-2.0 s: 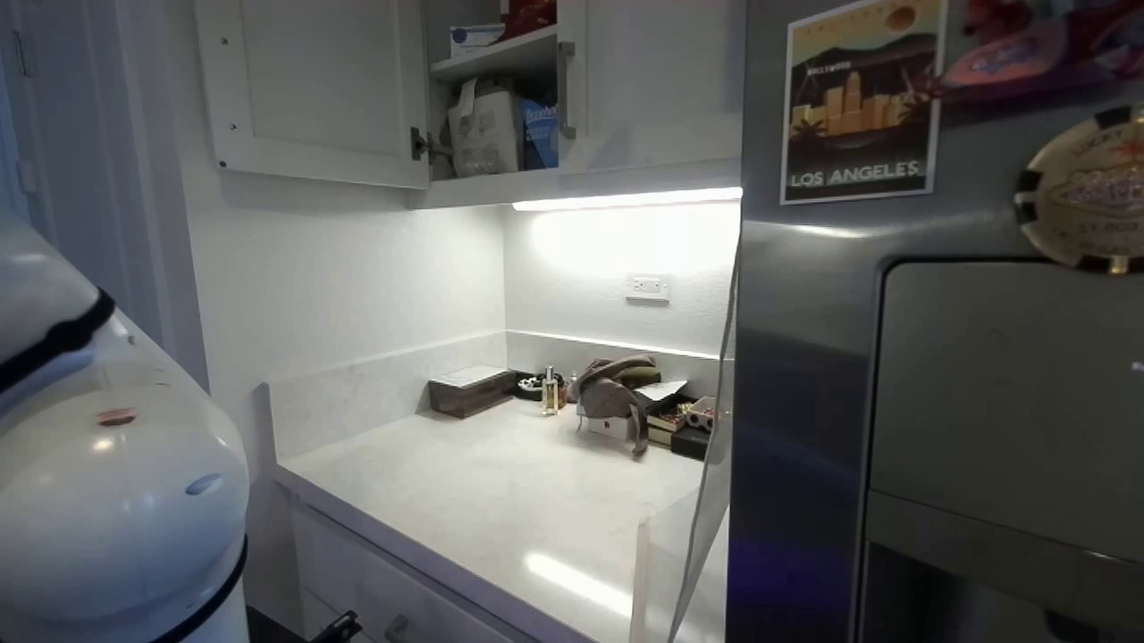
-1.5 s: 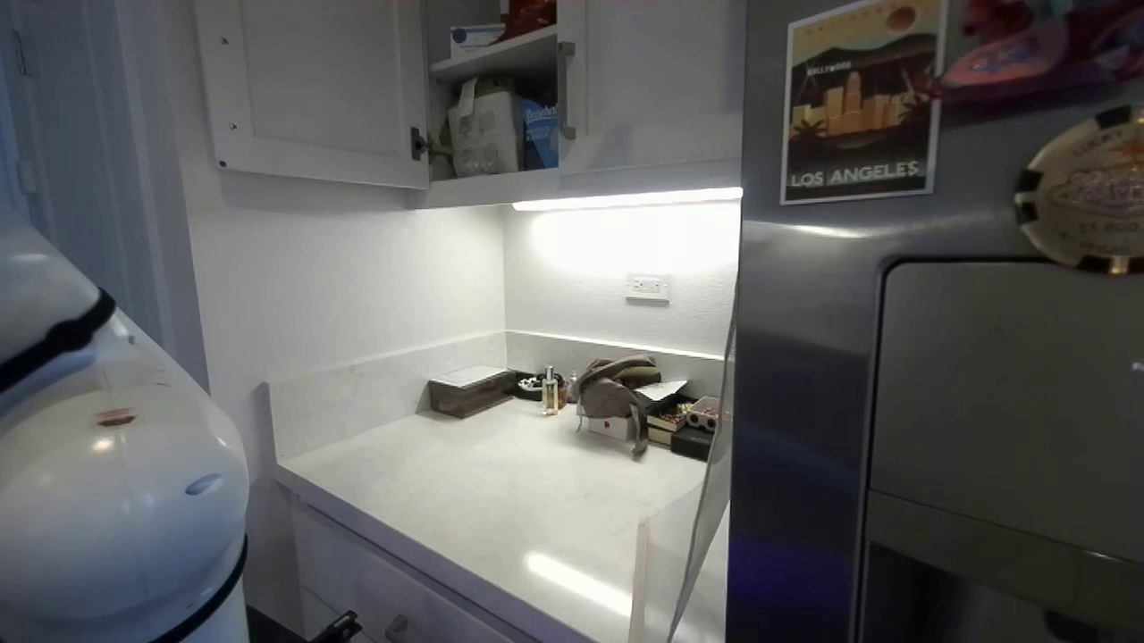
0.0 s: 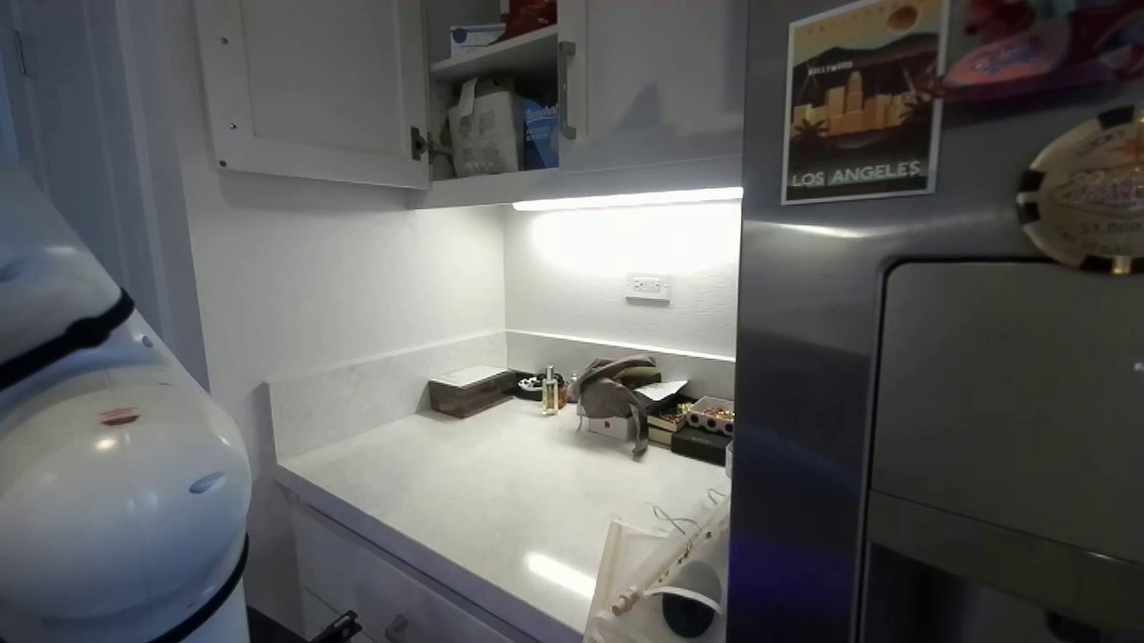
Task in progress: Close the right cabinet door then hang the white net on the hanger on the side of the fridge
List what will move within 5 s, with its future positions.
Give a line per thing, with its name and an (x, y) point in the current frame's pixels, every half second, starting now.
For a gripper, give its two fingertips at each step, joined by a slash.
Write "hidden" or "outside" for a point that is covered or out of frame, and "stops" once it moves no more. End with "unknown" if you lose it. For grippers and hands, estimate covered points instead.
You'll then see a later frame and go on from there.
gripper: outside outside/(692, 10) (697, 25)/(637, 63) (686, 15)/(622, 56) (684, 17)/(622, 57) outside/(661, 14) outside outside outside outside outside

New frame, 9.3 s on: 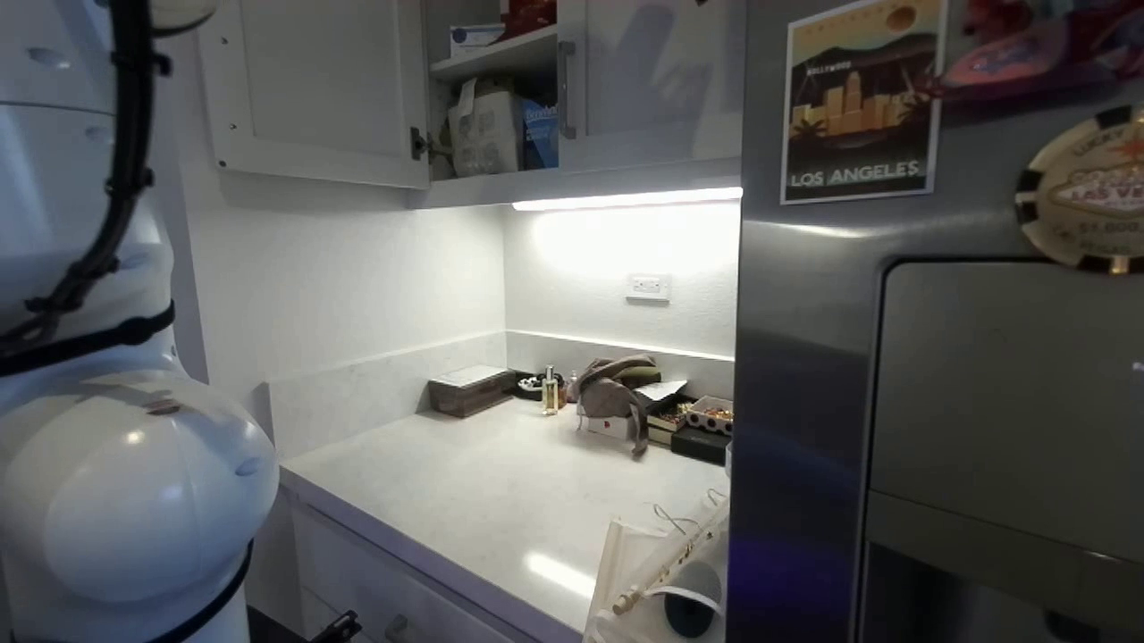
gripper: outside (711, 55)/(690, 67) (707, 75)/(647, 107) (683, 122)/(611, 153) (663, 153)/(591, 181) (663, 155)/(591, 182) (654, 195)/(582, 218) (651, 246)/(580, 264) (655, 301)/(588, 316) (660, 345)/(597, 358) (665, 377)/(601, 388)

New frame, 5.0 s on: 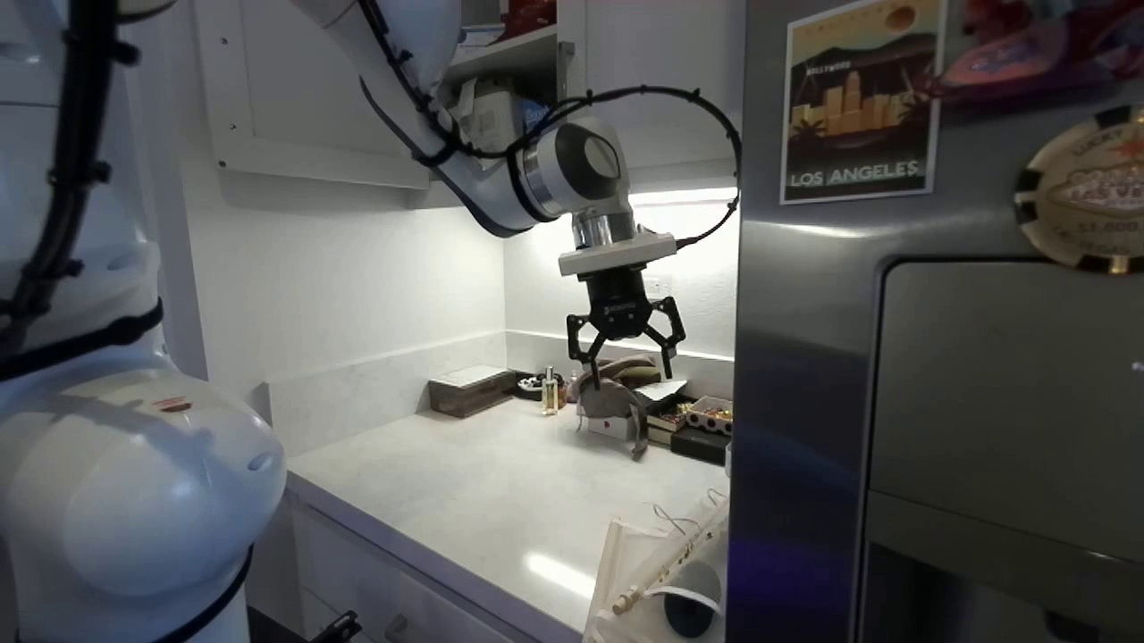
gripper: (665, 377)/(601, 388) (672, 410)/(608, 420) (680, 434)/(618, 446) (687, 458)/(627, 472) (691, 478)/(632, 492) (692, 488)/(633, 501) (686, 495)/(627, 508) (683, 502)/(625, 514) (673, 515)/(645, 521) (667, 510)/(666, 510) (687, 476)/(686, 476)

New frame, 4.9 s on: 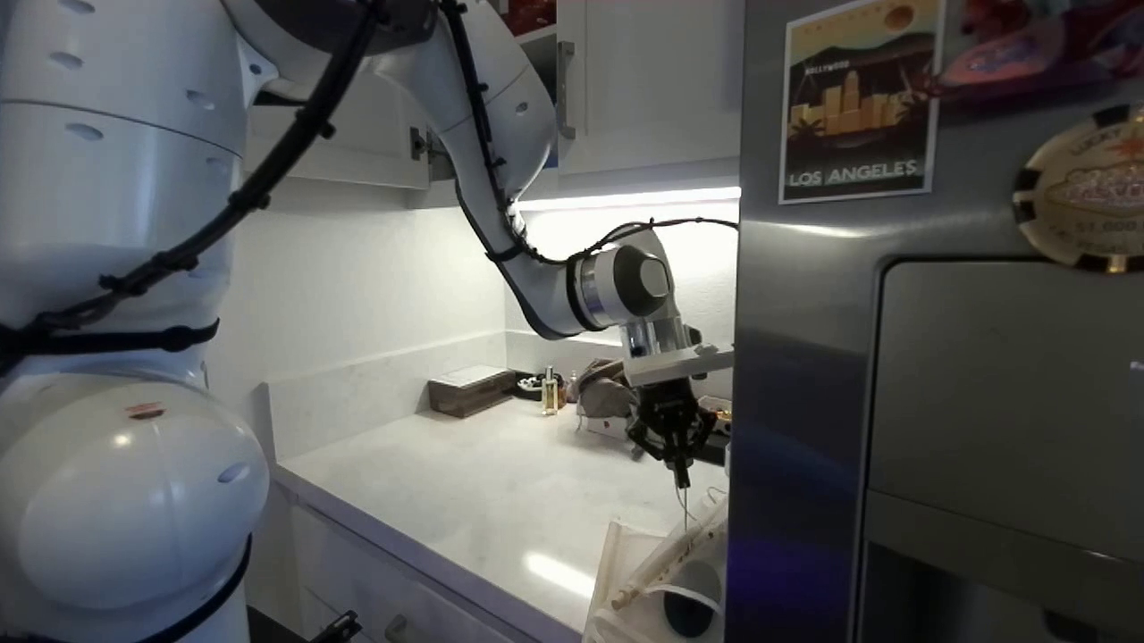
white mesh net with earrings: (670, 584) (670, 579) (662, 549) (655, 518) (667, 489) (679, 460) (697, 458) (693, 455) (676, 431) (698, 400) (707, 392)
gripper: (683, 485)/(682, 485) (690, 396)/(689, 396) (653, 302)/(651, 302) (651, 239)/(649, 240) (671, 162)/(670, 163) (693, 79)/(692, 80) (732, 13)/(731, 14) outside outside outside outside

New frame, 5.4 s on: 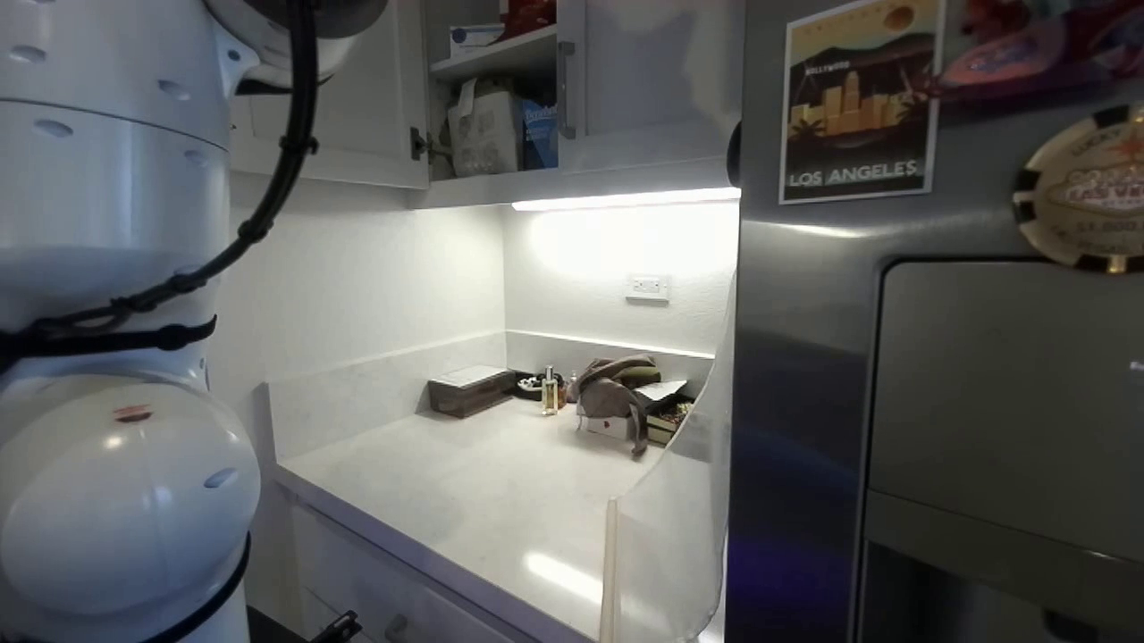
white mesh net with earrings: (715, 386) (719, 378) (722, 371) (727, 366) (751, 389) (763, 402) stops

